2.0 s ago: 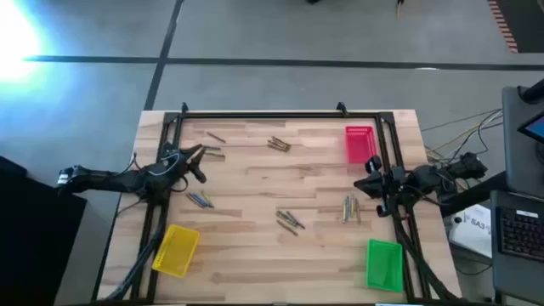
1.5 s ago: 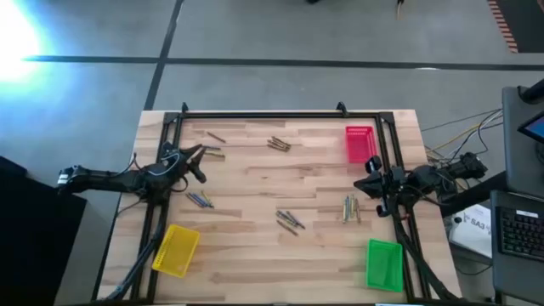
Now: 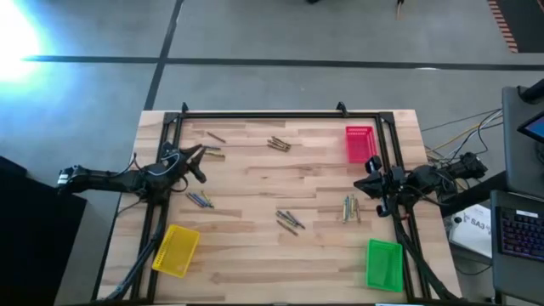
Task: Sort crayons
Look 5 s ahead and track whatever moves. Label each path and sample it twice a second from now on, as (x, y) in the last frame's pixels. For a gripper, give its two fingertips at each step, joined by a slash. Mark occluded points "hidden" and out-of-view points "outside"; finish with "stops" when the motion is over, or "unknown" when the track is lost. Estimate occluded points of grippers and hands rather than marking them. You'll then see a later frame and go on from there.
robot's right gripper: (349, 188)/(349, 188) (349, 188)/(349, 188) (349, 188)/(349, 188) (349, 188)/(349, 188) (349, 188)/(349, 188) (349, 182)/(349, 182) (346, 179)/(346, 179) (339, 188)/(339, 187) (342, 166)/(342, 166) (344, 177)/(348, 174) (356, 198)/(359, 196)

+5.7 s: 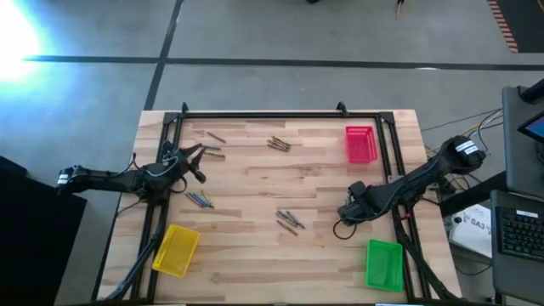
robot's left gripper: (202, 144)/(205, 147) (203, 145)/(206, 147) (203, 145)/(206, 148) (205, 146)/(208, 148) (206, 147)/(209, 150) (208, 149)/(211, 152) (212, 153)/(215, 156) stops
robot's right gripper: (357, 209)/(361, 207) (359, 211)/(360, 210) (356, 179)/(356, 179) (365, 137)/(366, 137) (358, 144)/(364, 142) (351, 175)/(357, 172) (352, 197)/(358, 194) (353, 204)/(359, 201) (350, 206)/(355, 204) (354, 211)/(358, 208) (346, 201)/(347, 201)

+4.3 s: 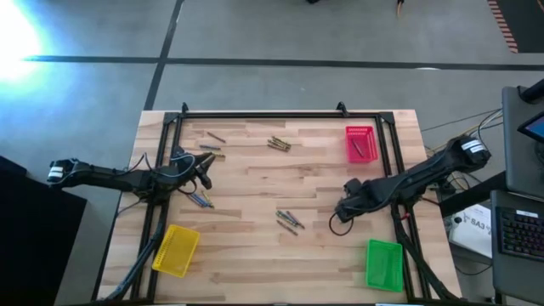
yellow crayon: hidden hidden hidden (265, 178) (257, 180) (248, 183) (241, 184) (235, 184) hidden hidden hidden
robot's left gripper: (212, 154)/(215, 156) (212, 153)/(215, 156) (217, 154)/(220, 157) (224, 162)/(225, 169) (231, 175)/(230, 186) (240, 178)/(239, 187) (246, 185)/(246, 187) (237, 184)/(237, 184) (189, 232)/(189, 232) (186, 233)/(186, 241) (209, 214)/(208, 225)
robot's right gripper: (352, 208)/(357, 205) (353, 211)/(354, 210) (312, 188)/(312, 187) (264, 178)/(264, 178) (246, 184)/(246, 184) (242, 185)/(242, 184) (243, 186)/(243, 186) (246, 182)/(248, 177) (259, 178)/(261, 172) (266, 173)/(270, 166) (291, 172)/(295, 165)

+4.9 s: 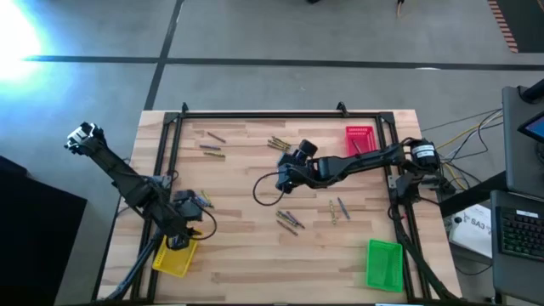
blue crayon: (343, 208) hidden hidden hidden hidden hidden hidden hidden hidden (378, 262) (378, 262)
robot's left gripper: (204, 220)/(203, 231) (238, 211)/(237, 223) (245, 190)/(248, 201) (254, 196)/(255, 204) (252, 198)/(253, 205) (253, 199)/(254, 206) (250, 199)/(250, 206) (243, 191)/(244, 197) stops
robot's right gripper: (285, 165)/(289, 158) (325, 188)/(328, 183) (340, 198)/(343, 195) (342, 207)/(347, 202) (343, 209)/(348, 204) (344, 211)/(344, 211) (351, 226)/(352, 226) (382, 254)/(383, 254) (381, 259)/(386, 254) (352, 233)/(358, 229) (330, 212)/(336, 208)

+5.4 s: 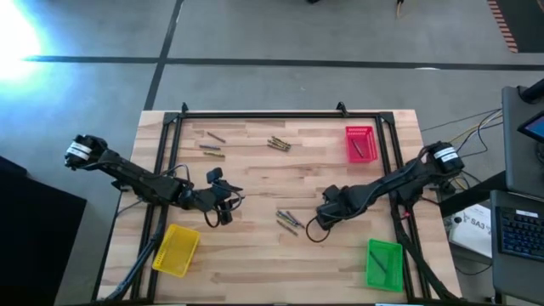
robot's left gripper: (243, 190)/(245, 196) (243, 191)/(245, 197) (249, 198)/(249, 205) (249, 196)/(249, 203) (248, 197)/(249, 204) (248, 197)/(248, 204) (248, 195)/(248, 202) (250, 192)/(251, 199) (257, 197)/(257, 204) (259, 196)/(260, 202) (251, 189)/(251, 195)
robot's right gripper: (333, 215)/(338, 211) (326, 213)/(326, 213) (305, 209)/(305, 209) (300, 174)/(301, 174) (349, 141)/(349, 141) (354, 141)/(357, 140) (340, 151)/(345, 147) (311, 183)/(313, 180) (292, 205)/(294, 202) (291, 212)/(293, 209) (291, 214)/(293, 211)

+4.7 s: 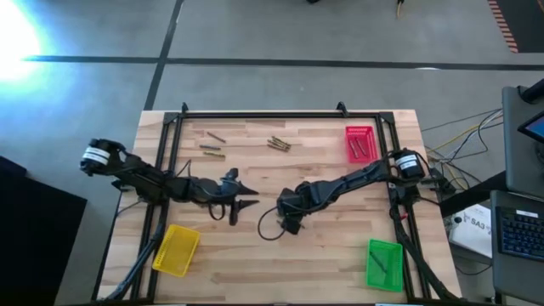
dark blue crayon: (295, 219) (295, 219) (300, 215) hidden hidden hidden hidden (380, 259) stops
robot's left gripper: (259, 194)/(259, 200) (244, 186)/(243, 193) (242, 186)/(242, 193) (242, 186)/(242, 193) (242, 186)/(242, 193) (245, 185)/(245, 192) (248, 186)/(248, 193) (252, 189)/(252, 195) stops
robot's right gripper: (292, 213)/(294, 209) (291, 214)/(292, 211) (297, 214)/(298, 212) (312, 212)/(312, 212) (349, 248)/(349, 248) (375, 261)/(376, 261) (374, 250)/(376, 247) (314, 220)/(318, 215) (292, 211)/(296, 206) (286, 214)/(288, 210) (287, 215)/(289, 212)

